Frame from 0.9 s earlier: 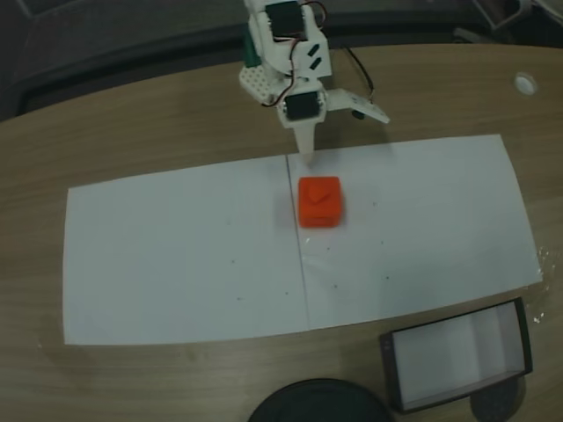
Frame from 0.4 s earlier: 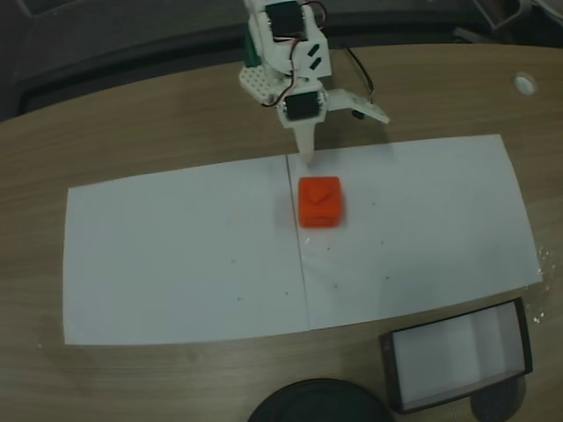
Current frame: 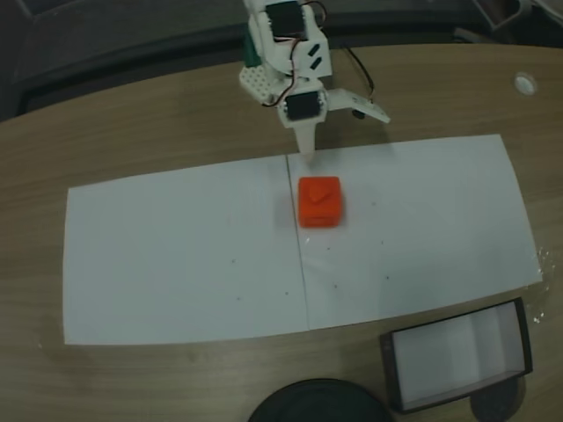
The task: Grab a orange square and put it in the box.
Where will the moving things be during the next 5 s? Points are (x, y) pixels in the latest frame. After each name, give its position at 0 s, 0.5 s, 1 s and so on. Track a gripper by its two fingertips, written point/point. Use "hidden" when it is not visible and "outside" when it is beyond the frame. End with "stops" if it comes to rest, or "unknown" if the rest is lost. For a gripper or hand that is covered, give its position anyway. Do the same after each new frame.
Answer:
orange cube: (319, 202) (319, 202) (319, 202) (320, 203) (322, 204) (420, 191) (502, 250) (500, 307) (475, 335) (449, 358) (423, 380)
gripper: (313, 170)/(313, 170) (329, 174)/(328, 173) (337, 170)/(325, 156) (321, 184)/(311, 153) (324, 209)/(315, 186) (420, 206)/(402, 193) (536, 247)/(514, 238) (530, 299)/(510, 291) (502, 330)/(481, 318) (486, 329)/(466, 315) (446, 207)/(446, 207)

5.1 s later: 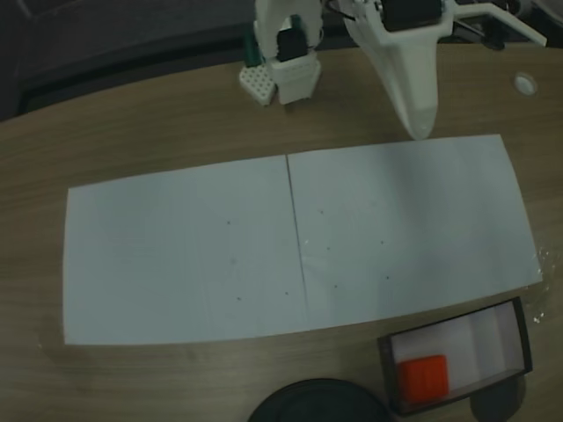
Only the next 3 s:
gripper: (440, 140)/(440, 140) outside outside outside (329, 171)/(329, 171) (319, 178)/(319, 178) unknown

